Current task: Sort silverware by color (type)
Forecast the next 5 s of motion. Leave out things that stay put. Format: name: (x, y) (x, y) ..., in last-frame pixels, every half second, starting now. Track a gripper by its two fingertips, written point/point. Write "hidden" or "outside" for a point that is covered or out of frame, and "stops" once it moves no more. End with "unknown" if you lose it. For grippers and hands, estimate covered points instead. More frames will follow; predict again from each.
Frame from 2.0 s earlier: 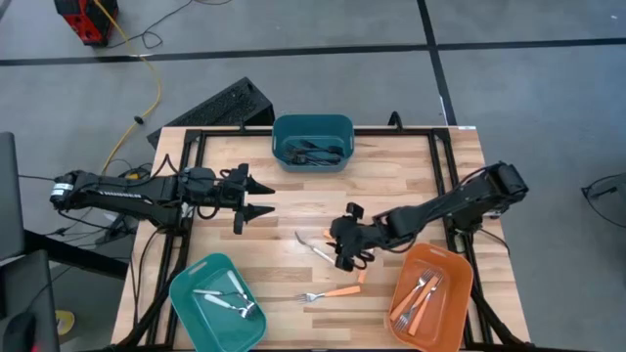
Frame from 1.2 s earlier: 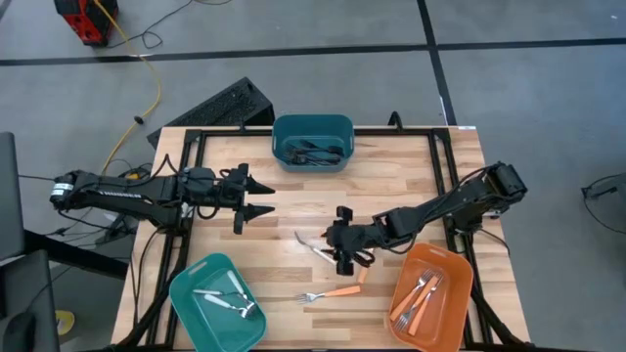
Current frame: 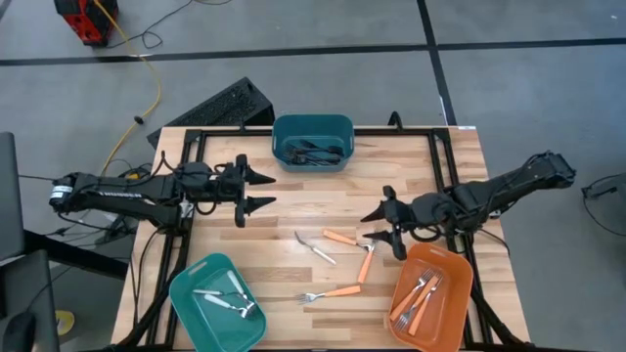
robot's left gripper: (275, 180)/(276, 197) (270, 181)/(270, 198) (266, 190)/(266, 206) (266, 191)/(266, 207) (266, 189)/(266, 205) stops
robot's right gripper: (362, 236)/(361, 221) (355, 238)/(354, 223) (353, 238)/(352, 223) (352, 247)/(352, 229) (364, 277)/(357, 261) (366, 271)/(357, 256) (372, 268)/(360, 256) (375, 266)/(362, 255) (371, 266)/(358, 254) stops

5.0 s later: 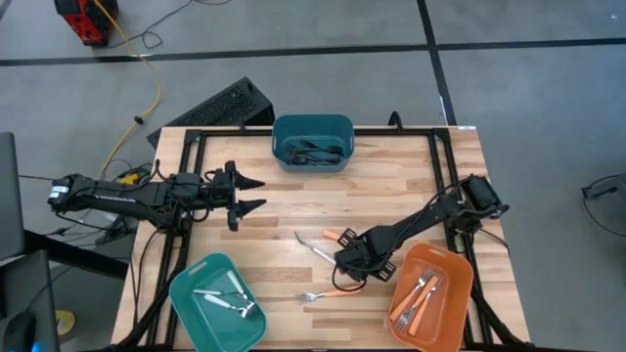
orange-handled fork: hidden hidden hidden hidden hidden hidden hidden hidden (328, 217) (322, 211) (317, 211)
robot's right gripper: (367, 264)/(355, 252) (359, 260)/(348, 248) (360, 264)/(349, 251) (362, 266)/(351, 253) (359, 264)/(354, 256) (357, 262)/(355, 258) (351, 259)/(348, 255) (336, 243)/(334, 239) (320, 225)/(318, 220) (303, 212)/(302, 207) (294, 212)/(294, 207)

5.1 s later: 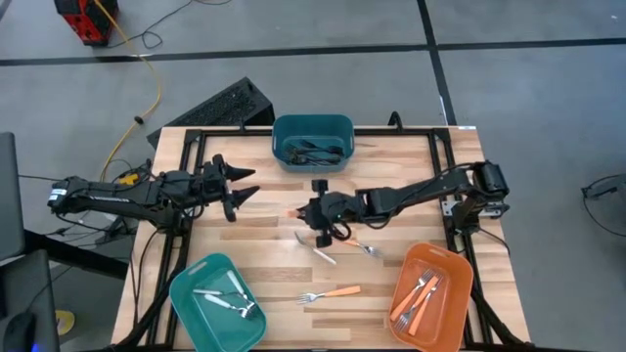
orange-handled fork: (317, 213) (341, 226) (395, 268) (407, 277) (419, 285) (428, 293) (428, 295) (428, 297) (426, 300) stops
robot's right gripper: (297, 214)/(297, 209) (323, 229)/(321, 223) (377, 276)/(375, 270) (408, 296)/(404, 291) (418, 306)/(413, 301) (422, 306)/(418, 302) (424, 302)/(420, 298) (423, 304)/(418, 300) (422, 308)/(417, 301) (422, 309)/(414, 298) (417, 308)/(410, 297)

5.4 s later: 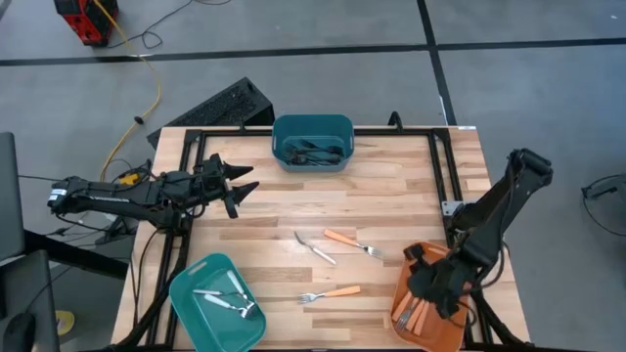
robot's left gripper: (253, 169)/(259, 182) (254, 170)/(259, 183) (255, 174)/(260, 188) (255, 174)/(260, 187) (256, 177)/(260, 190) (255, 177)/(260, 191) (256, 181)/(260, 195) stops
robot's right gripper: (414, 297)/(408, 286) (374, 252)/(374, 241) (357, 232)/(359, 220) (342, 224)/(346, 209) (338, 217)/(342, 203) (338, 219)/(342, 204) (338, 227)/(343, 213) (340, 241)/(344, 226) (348, 247)/(352, 232) (352, 243)/(354, 235) (352, 238)/(353, 235)

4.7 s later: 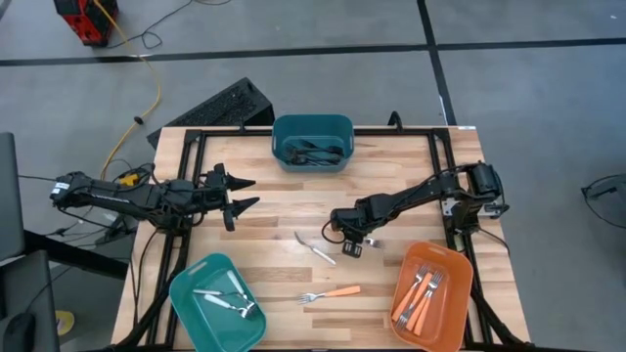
orange-handled fork: (354, 236) hidden hidden hidden hidden (416, 283) (428, 294) (433, 298) (431, 298) (427, 295) (426, 296)
robot's right gripper: (353, 240)/(354, 236) (349, 239)/(350, 236) (349, 235)/(348, 231) (367, 245)/(365, 241) (386, 265)/(384, 262) (425, 283)/(423, 279) (433, 293)/(431, 288) (433, 299)/(430, 295) (429, 300)/(426, 296) stops

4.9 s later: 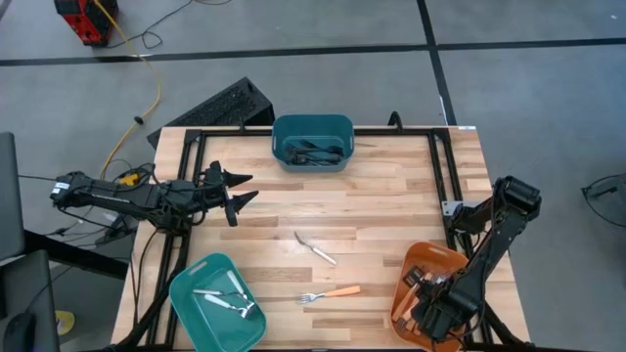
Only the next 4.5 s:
robot's right gripper: (426, 299)/(423, 296) (423, 295)/(420, 292) (422, 296)/(419, 293) (418, 296)/(415, 293) (419, 297)/(413, 291) (419, 297)/(413, 287) (417, 289)/(412, 278) (386, 262)/(385, 253) (345, 239)/(347, 223) (334, 250)/(336, 231)

